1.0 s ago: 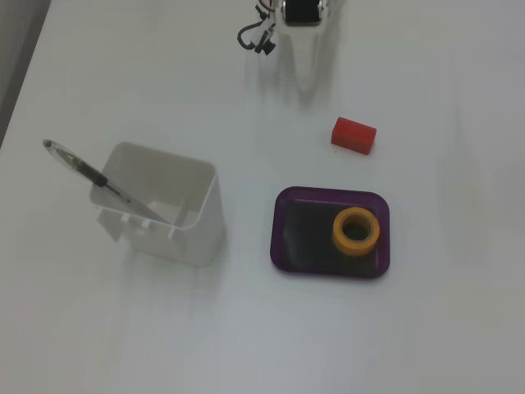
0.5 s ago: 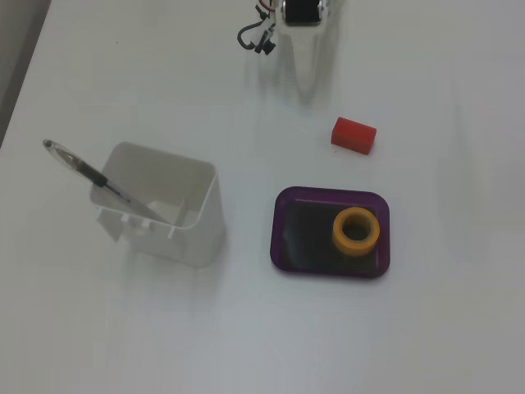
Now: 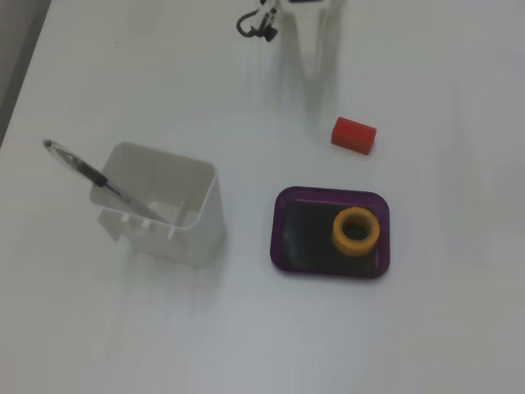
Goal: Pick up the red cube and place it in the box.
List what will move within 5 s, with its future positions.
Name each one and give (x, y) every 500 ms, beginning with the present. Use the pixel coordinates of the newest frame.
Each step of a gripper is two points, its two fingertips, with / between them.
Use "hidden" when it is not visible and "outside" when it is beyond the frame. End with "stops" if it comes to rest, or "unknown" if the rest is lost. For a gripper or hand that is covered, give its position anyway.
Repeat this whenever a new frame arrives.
red block: (354, 135) (354, 135) (354, 135) (354, 135) (354, 135) (363, 128) (355, 150) (318, 195) (310, 209) (310, 222) (310, 227)
gripper: (309, 74)/(309, 74) (347, 75)/(347, 75) (358, 113)/(353, 129) (361, 121)/(353, 141) (356, 130)/(349, 151) (357, 130)/(355, 135) (324, 152)/(324, 154) (304, 208)/(305, 211) (303, 211)/(304, 214) (299, 209)/(301, 219) (306, 24)/(308, 13)

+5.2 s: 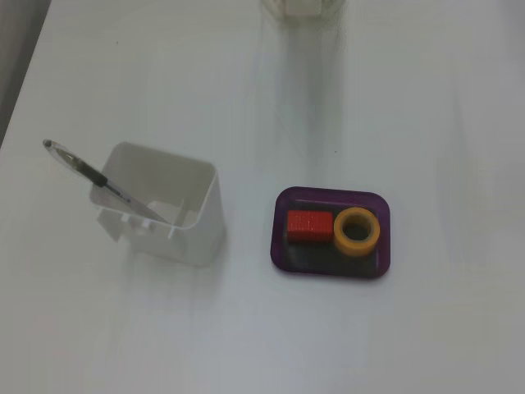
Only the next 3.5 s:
gripper: (304, 5)/outside (302, 81)/(302, 81) (303, 99)/(301, 105) (304, 95)/(304, 96) stops

